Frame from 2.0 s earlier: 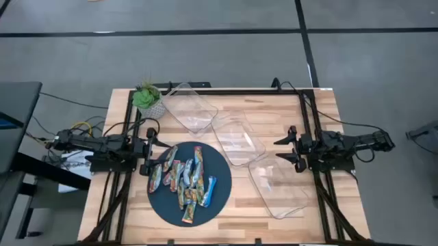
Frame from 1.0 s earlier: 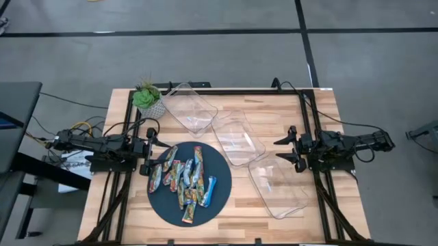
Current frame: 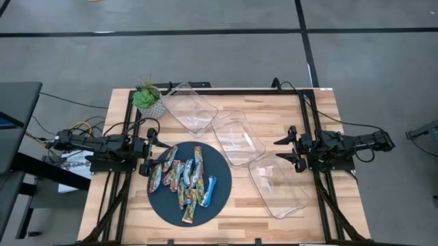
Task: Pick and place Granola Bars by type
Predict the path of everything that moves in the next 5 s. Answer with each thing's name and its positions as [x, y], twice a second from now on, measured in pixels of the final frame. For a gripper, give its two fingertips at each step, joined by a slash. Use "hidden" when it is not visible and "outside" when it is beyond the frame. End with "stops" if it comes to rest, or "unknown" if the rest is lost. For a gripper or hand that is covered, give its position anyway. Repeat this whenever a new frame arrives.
robot's left gripper: [172, 150]/[169, 161] [172, 158]/[168, 164] [171, 154]/[174, 158] [159, 165]/[164, 169] [152, 169]/[158, 174] [152, 173]/[160, 180] [152, 174]/[161, 180] [154, 175]/[159, 178] [155, 175]/[159, 178] [153, 173]/[162, 180] [154, 173]/[162, 180]

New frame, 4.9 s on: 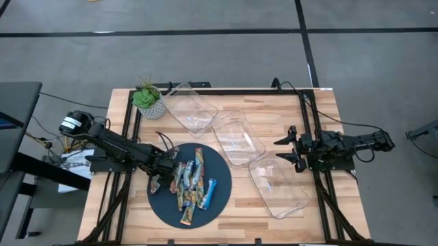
granola bar with blue-backed wrapper: [156, 179] [157, 179] [157, 179] [157, 179] [157, 180] [160, 179] [170, 173] [188, 156] [193, 132] [186, 109] [187, 110]
robot's left gripper: [153, 174]/[162, 181] [154, 172]/[163, 179] [154, 171]/[162, 177] [156, 173]/[160, 176] [157, 174]/[159, 175] [161, 175]/[162, 176] [172, 170]/[173, 170] [191, 148]/[192, 148] [193, 123]/[193, 124] [184, 101]/[185, 102] [181, 103]/[182, 104]

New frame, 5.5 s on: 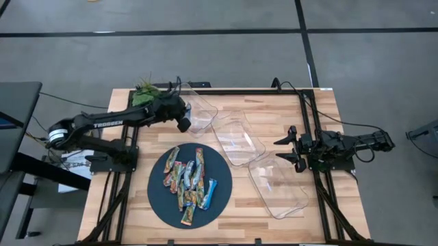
granola bar with blue-backed wrapper: [188, 111] [194, 114] [198, 116] stops
robot's left gripper: [189, 108]/[189, 109] [192, 108]/[194, 111] [193, 108]/[196, 112] [200, 129]/[201, 133] [192, 165]/[192, 169] [176, 175]/[180, 177] [174, 179]/[179, 182] [179, 178]/[182, 181] [177, 176]/[181, 179] stops

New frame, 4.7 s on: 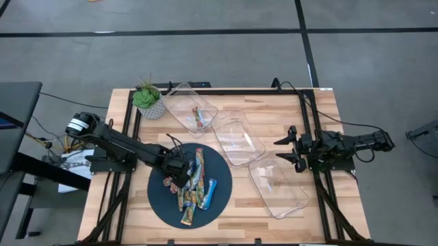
red and silver granola bar: [177, 178] [177, 178] [178, 181] [182, 159] [190, 123] [185, 105] [189, 114] [190, 117] stops
robot's left gripper: [173, 174]/[179, 179] [175, 174]/[180, 178] [179, 179]/[180, 180] [186, 172]/[186, 172] [194, 121]/[195, 122] [185, 103]/[186, 103] [189, 114]/[190, 114] [195, 113]/[200, 115] [204, 133]/[204, 138] [182, 161]/[183, 167] [177, 167]/[179, 173]

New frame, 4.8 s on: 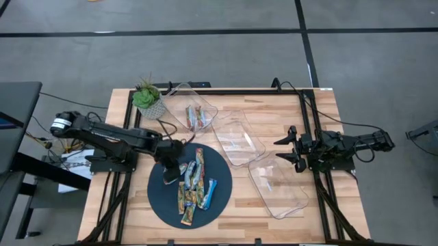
red and silver granola bar: [175, 174] [175, 174] [175, 174] [175, 174] [179, 164] [183, 138] [186, 107] [192, 107] [199, 115] [204, 121] [204, 121]
robot's left gripper: [179, 166]/[180, 172] [176, 168]/[178, 174] [176, 169]/[178, 176] [176, 174]/[177, 175] [181, 163]/[182, 164] [192, 123]/[193, 124] [185, 97]/[186, 97] [197, 108]/[198, 109] [196, 113]/[200, 116] [205, 111]/[208, 115] [180, 140]/[184, 143]

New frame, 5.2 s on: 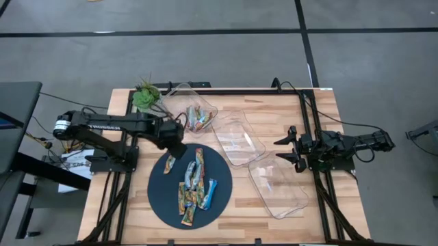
orange and green granola bar: [171, 160] [171, 160] [171, 160] [171, 160] [177, 158] [185, 155] [192, 152] [213, 126] [222, 120] [233, 122] [233, 125]
robot's left gripper: [171, 146]/[176, 149] [165, 153]/[170, 156] [166, 159]/[175, 165] [167, 158]/[176, 164] [170, 161]/[174, 163] [173, 161]/[174, 162] [196, 152]/[197, 152] [216, 126]/[217, 126] [225, 122]/[225, 123] [233, 123]/[233, 125] [230, 131]/[230, 132]

